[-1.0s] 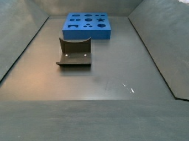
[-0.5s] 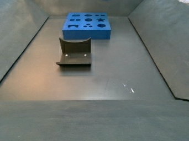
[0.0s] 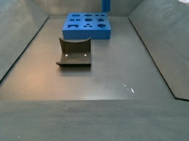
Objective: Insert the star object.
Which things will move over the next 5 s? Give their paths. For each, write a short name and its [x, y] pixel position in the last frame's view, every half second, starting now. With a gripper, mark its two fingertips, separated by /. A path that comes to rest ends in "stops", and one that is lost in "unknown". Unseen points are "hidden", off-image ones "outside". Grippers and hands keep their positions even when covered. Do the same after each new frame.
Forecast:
blue star-shaped peg: [106, 1] [105, 8] [103, 10] [102, 10] [101, 10] [101, 9] [101, 10] [101, 11] [100, 11] [100, 11] [100, 13]
robot gripper: outside [100, 6]/[110, 6] [98, 7]/[108, 7] [97, 7]/[107, 7] [97, 8]/[107, 7] [96, 8]/[106, 7] [96, 8]/[106, 8] [96, 9]/[106, 8] [96, 9]/[106, 8] [96, 9]/[105, 8] [96, 12]/[105, 10]

